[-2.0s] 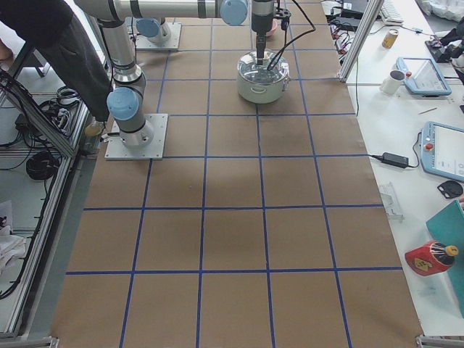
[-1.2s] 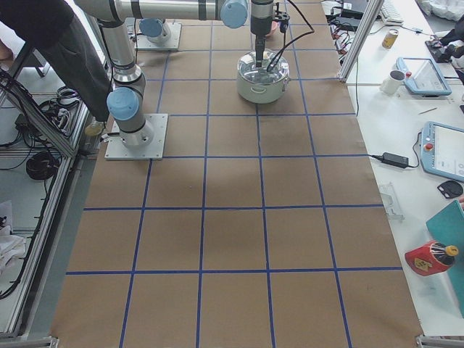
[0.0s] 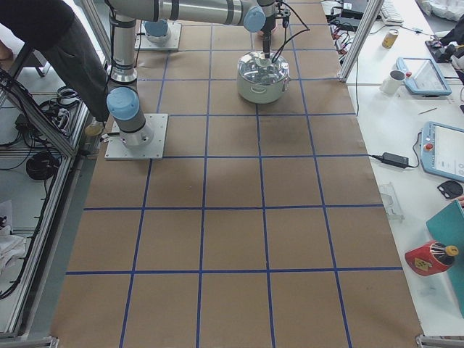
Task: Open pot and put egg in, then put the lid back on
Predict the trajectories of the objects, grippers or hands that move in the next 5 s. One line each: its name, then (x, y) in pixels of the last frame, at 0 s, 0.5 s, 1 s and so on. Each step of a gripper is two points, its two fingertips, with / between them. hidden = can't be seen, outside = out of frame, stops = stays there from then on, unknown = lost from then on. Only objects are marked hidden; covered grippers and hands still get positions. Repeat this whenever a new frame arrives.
glass pot lid: (263, 67) (263, 67) (263, 67) (265, 64) (268, 62) (271, 68) (274, 78) (277, 86) (277, 89) stops
robot's left gripper: (266, 10)/(276, 16) (262, 18)/(273, 24) (261, 23)/(272, 29) (260, 26)/(270, 33) (261, 28)/(270, 34) (262, 30)/(269, 35) (264, 30)/(269, 33) (262, 17)/(267, 21) (262, 1)/(267, 5) (261, 12)/(265, 17) (259, 23)/(261, 29)
robot's right gripper: (268, 48)/(267, 60) (266, 53)/(265, 65) (265, 56)/(263, 67) (266, 57)/(265, 64) (270, 52)/(269, 59) (275, 54)/(276, 61) (279, 68)/(281, 76) (278, 76)/(281, 84) (278, 78)/(282, 86) stops

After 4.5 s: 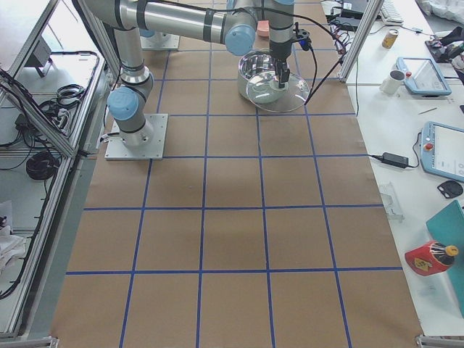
robot's left gripper: (261, 12)/(265, 17) (259, 23)/(261, 29) (263, 35)/(264, 40) (265, 49)/(265, 54) (264, 60)/(264, 65) (262, 67)/(261, 72) (260, 70)/(260, 76) (260, 73)/(259, 78) (260, 75)/(259, 81) (260, 75)/(259, 81) (261, 68)/(261, 78)

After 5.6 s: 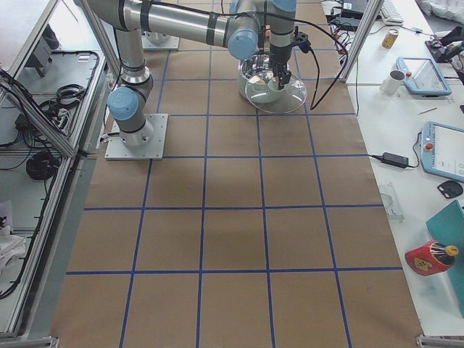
glass pot lid: (276, 92) (271, 80) (267, 68) (263, 63) (261, 63) (259, 63) (261, 64) stops
robot's left gripper: (265, 43)/(264, 53) (272, 6)/(274, 15) outside outside outside outside stops
robot's right gripper: (276, 81)/(281, 89) (276, 76)/(279, 84) (270, 59)/(272, 67) (264, 51)/(265, 57) (261, 52)/(262, 59) (261, 55)/(262, 61) (263, 56)/(264, 63) stops

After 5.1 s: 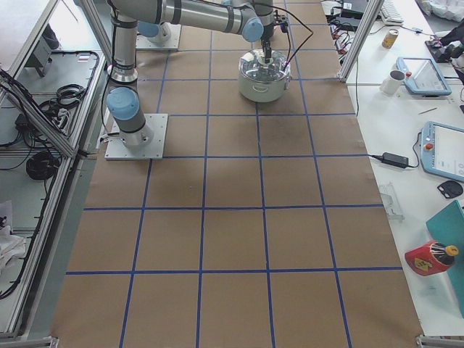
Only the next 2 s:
robot's right gripper: (266, 57)/(268, 63) (265, 50)/(268, 62) (264, 47)/(266, 60) (259, 47)/(260, 61) (256, 47)/(257, 61)

